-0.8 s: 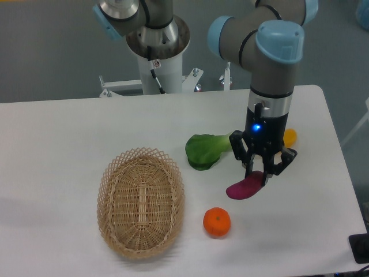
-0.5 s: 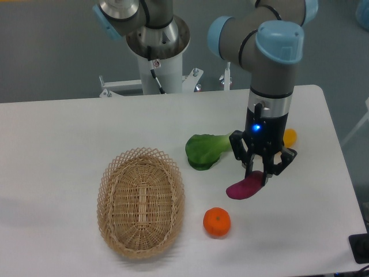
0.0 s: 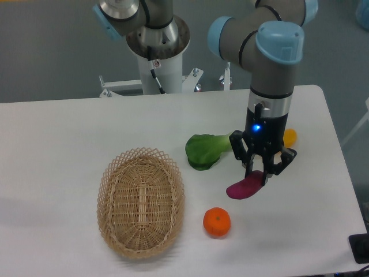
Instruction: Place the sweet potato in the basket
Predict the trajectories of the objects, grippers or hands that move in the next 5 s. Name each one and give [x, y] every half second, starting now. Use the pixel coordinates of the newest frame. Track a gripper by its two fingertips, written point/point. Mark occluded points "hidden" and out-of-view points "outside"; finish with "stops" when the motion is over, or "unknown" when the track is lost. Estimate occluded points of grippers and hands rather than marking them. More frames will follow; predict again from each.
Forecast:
purple sweet potato: [245, 186] [243, 186] [227, 182] [179, 175] [155, 173] [147, 182] [144, 190] [145, 189] [146, 183] stops
gripper: [261, 182]/[252, 178] [258, 183]/[249, 179] [243, 179]/[234, 175] [196, 169]/[188, 165] [171, 165]/[164, 161] [161, 171]/[154, 167] [159, 184]/[152, 180] [167, 189]/[147, 177] [183, 193]/[155, 180] [251, 186]/[215, 176] [279, 157]/[246, 141]

